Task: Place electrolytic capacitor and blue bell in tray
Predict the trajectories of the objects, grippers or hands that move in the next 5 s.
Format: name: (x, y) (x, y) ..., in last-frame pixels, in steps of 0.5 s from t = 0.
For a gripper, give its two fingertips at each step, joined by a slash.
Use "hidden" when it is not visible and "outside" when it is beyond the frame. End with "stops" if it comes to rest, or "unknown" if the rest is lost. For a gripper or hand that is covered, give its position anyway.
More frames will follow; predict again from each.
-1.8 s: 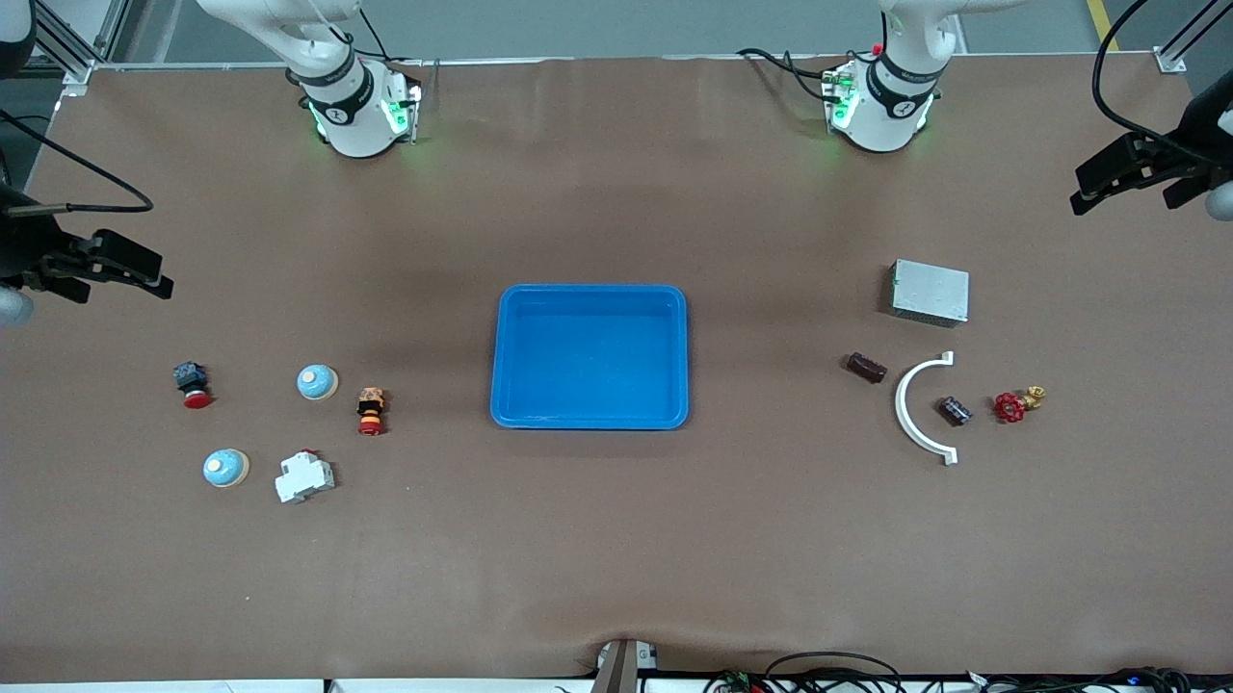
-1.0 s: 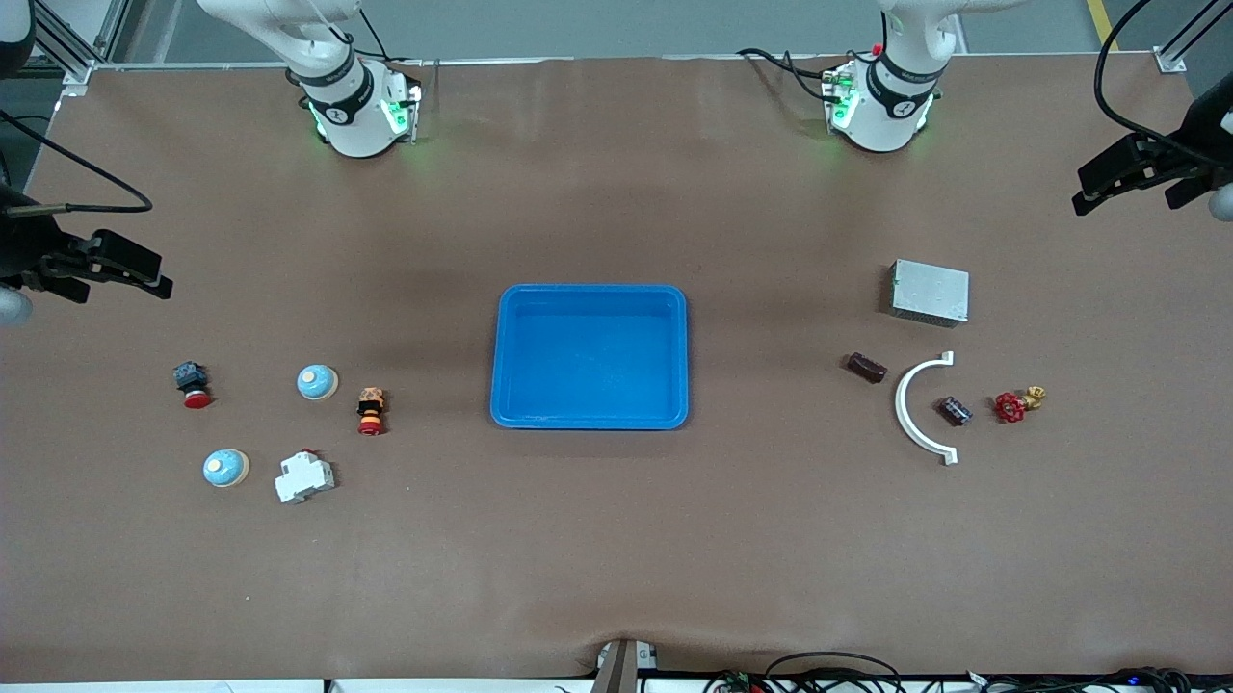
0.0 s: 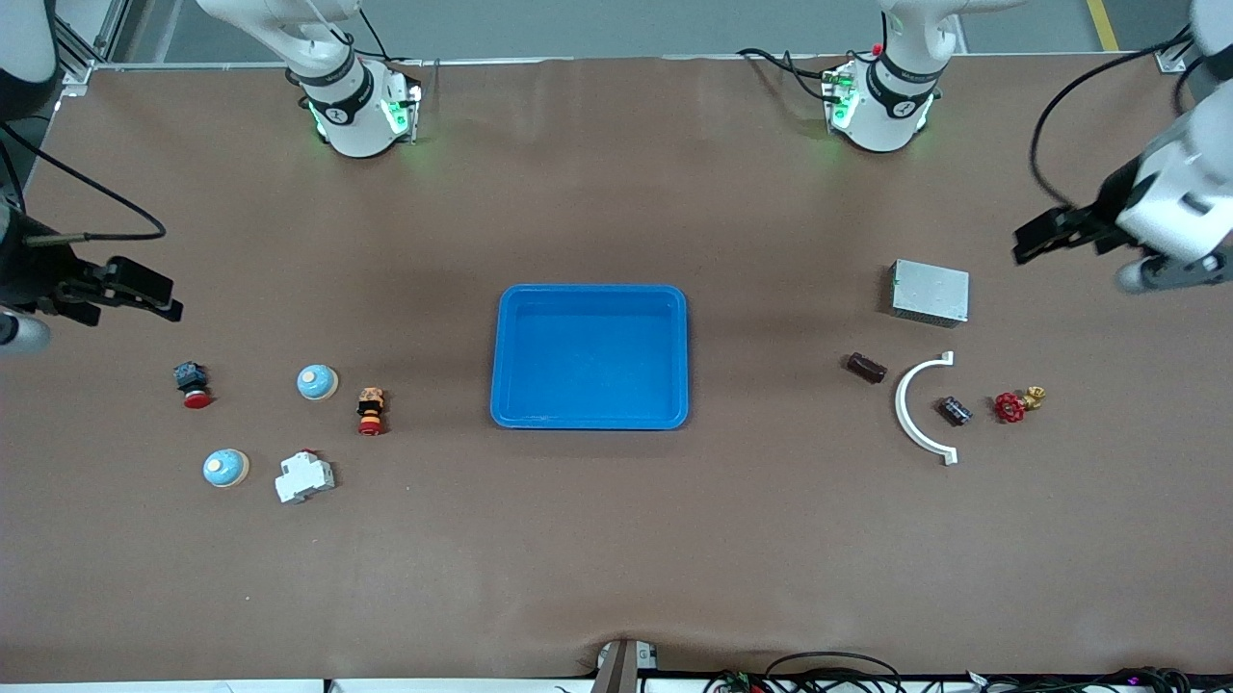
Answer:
black electrolytic capacitor: (865, 366) (865, 366) (865, 366) (865, 366) (865, 366) (865, 366) (868, 372) (782, 356) (690, 335) (651, 322) (652, 327)
robot's left gripper: (1018, 260)/(1091, 249) (924, 330)/(981, 314) (875, 363)/(915, 337) (861, 366)/(883, 342) (860, 372)/(877, 353) (857, 380)/(877, 356) (859, 384)/(869, 372) (785, 382)/(796, 371) (669, 338)/(681, 327) (643, 330)/(655, 319) (640, 342)/(674, 309)
robot's right gripper: (104, 319)/(180, 314) (173, 389)/(240, 381) (215, 416)/(271, 401) (252, 404)/(303, 386) (271, 387)/(319, 367) (273, 393)/(322, 372) (277, 402)/(324, 378) (285, 393)/(330, 370) (291, 390)/(333, 367) stops

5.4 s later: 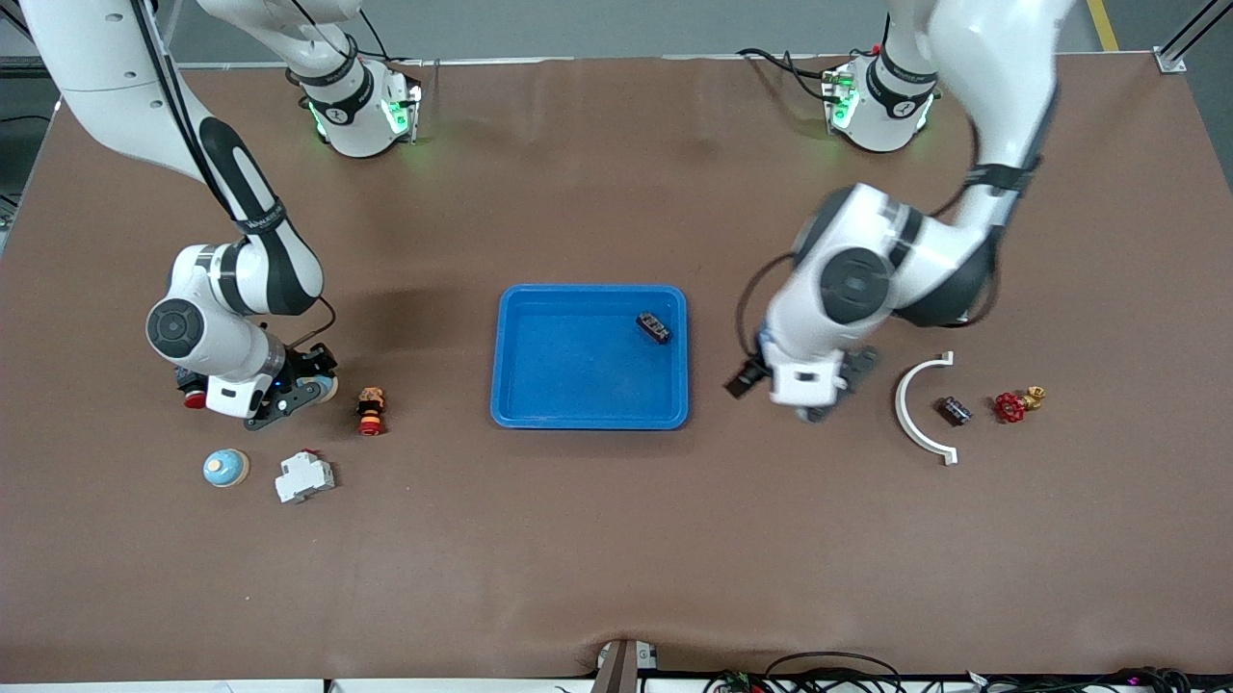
blue bell: (320, 383) (301, 355) (389, 347) (478, 339) (534, 334) (540, 331) stops
robot's left gripper: (735, 382)/(775, 342) (909, 407)/(955, 376) (948, 407)/(985, 385) (933, 415)/(963, 397) (941, 411)/(956, 401) (922, 401)/(938, 390) (799, 389)/(813, 374) (678, 377)/(690, 362) (640, 374)/(652, 361) (627, 386)/(652, 361) (655, 416)/(692, 376)
robot's right gripper: (298, 391)/(328, 374) (281, 358)/(316, 342) (416, 302)/(455, 299) (503, 309)/(539, 310) (517, 323)/(551, 324) (528, 318)/(561, 318) (525, 316)/(565, 316) (508, 290)/(560, 289) (376, 313)/(434, 295) (211, 401)/(260, 363) (184, 457)/(228, 415)

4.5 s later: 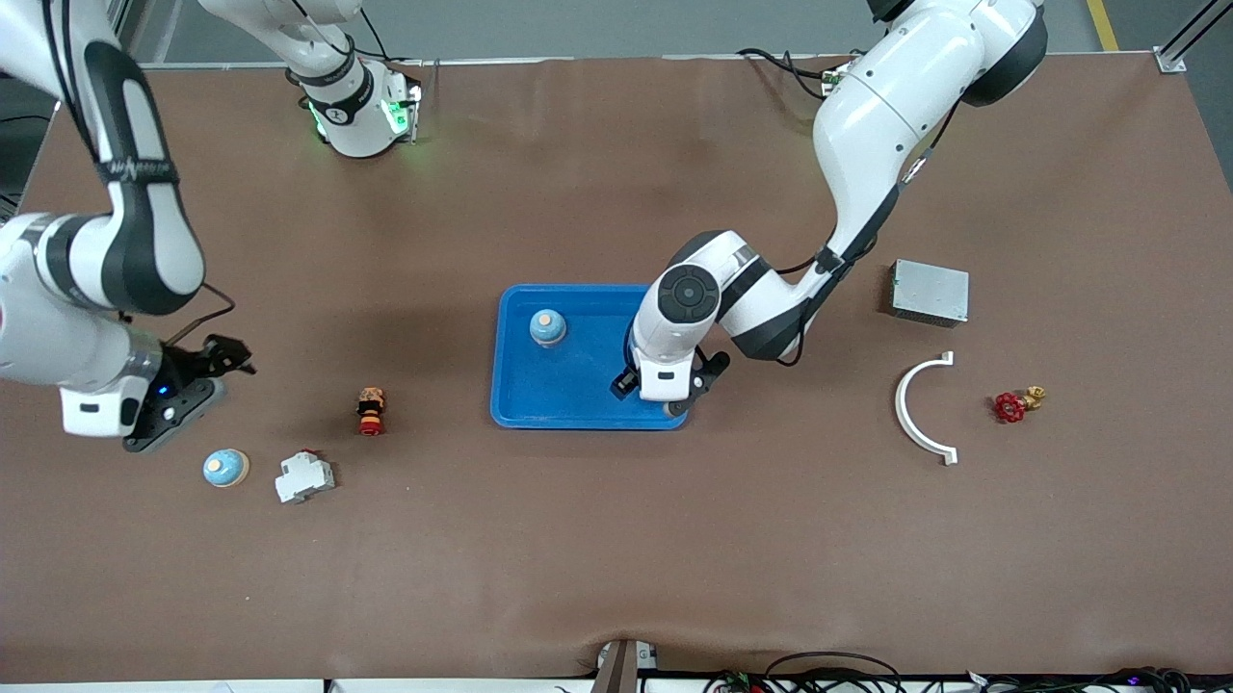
blue bell: (225, 468) (225, 468) (225, 468) (225, 468) (225, 468) (227, 466) (235, 458) (242, 449) (299, 417) (430, 385) (504, 382)
robot's left gripper: (625, 388)/(653, 360) (661, 418)/(698, 378) (757, 426)/(806, 388) (871, 407)/(932, 375) (986, 365)/(1063, 347) (1061, 309)/(1145, 296) (1067, 262)/(1153, 250) (1062, 237)/(1146, 230) (1060, 236)/(1144, 228) (1057, 236)/(1140, 229) (1043, 236)/(1125, 230)
robot's right gripper: (203, 409)/(251, 370) (183, 460)/(228, 418) (176, 484)/(220, 439) (196, 477)/(235, 434) (197, 482)/(236, 439) (202, 488)/(240, 446) (211, 487)/(243, 452) (230, 473)/(255, 443) (259, 425)/(293, 401) (420, 374)/(461, 363) (504, 384)/(543, 379)

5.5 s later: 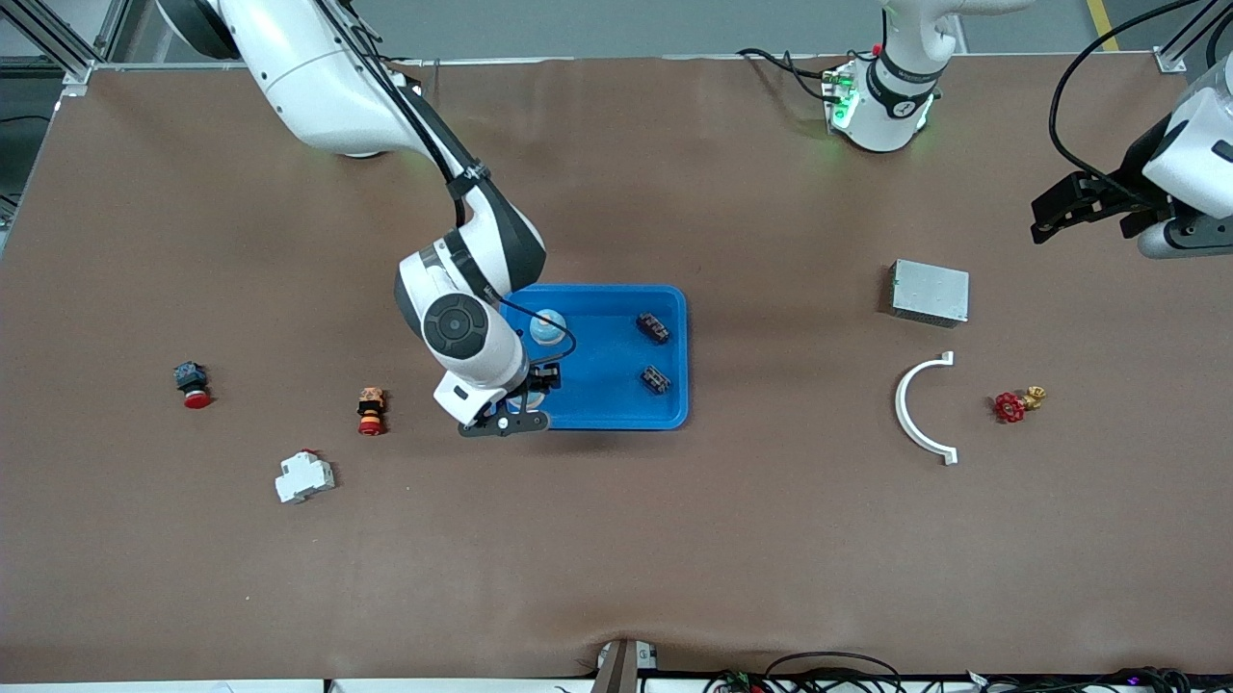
robot's right gripper: (509, 391)/(546, 387) (521, 383)/(558, 377) (523, 373)/(558, 367) (521, 370)/(556, 365) (517, 371)/(559, 364) (498, 332)/(553, 322) (434, 267)/(500, 258) (298, 235)/(371, 220) (187, 249)/(259, 239) (175, 265)/(247, 257) (120, 265)/(193, 261)

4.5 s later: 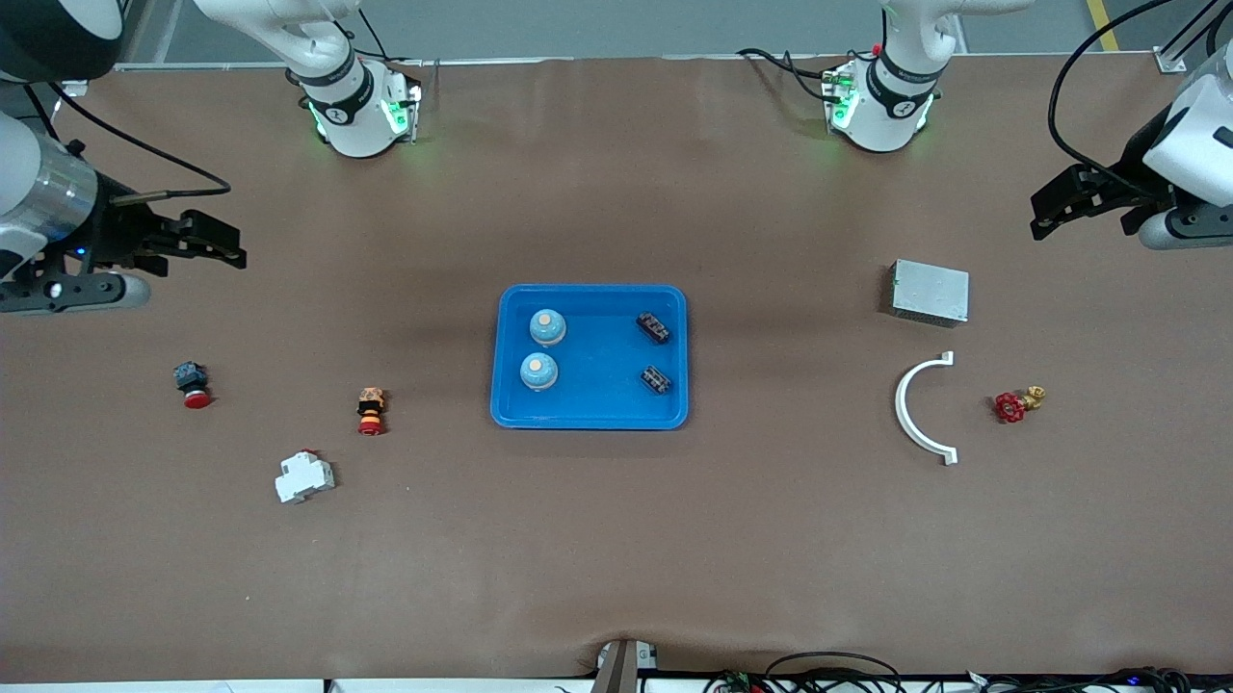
robot's left gripper: (1038, 233)/(1121, 228) (1038, 231)/(1121, 225) (1043, 231)/(1126, 225) (1049, 230)/(1134, 225) (1065, 233)/(1149, 225) (1055, 231)/(1141, 225) (1046, 229)/(1132, 224) (1048, 226)/(1135, 222) (1043, 221)/(1128, 218) stops
robot's right gripper: (171, 268)/(243, 260) (115, 264)/(189, 260) (91, 254)/(167, 252) (102, 246)/(177, 245) (104, 242)/(178, 241) (104, 243)/(178, 242) (97, 242)/(171, 242) (97, 242)/(171, 242) (110, 239)/(184, 238) stops

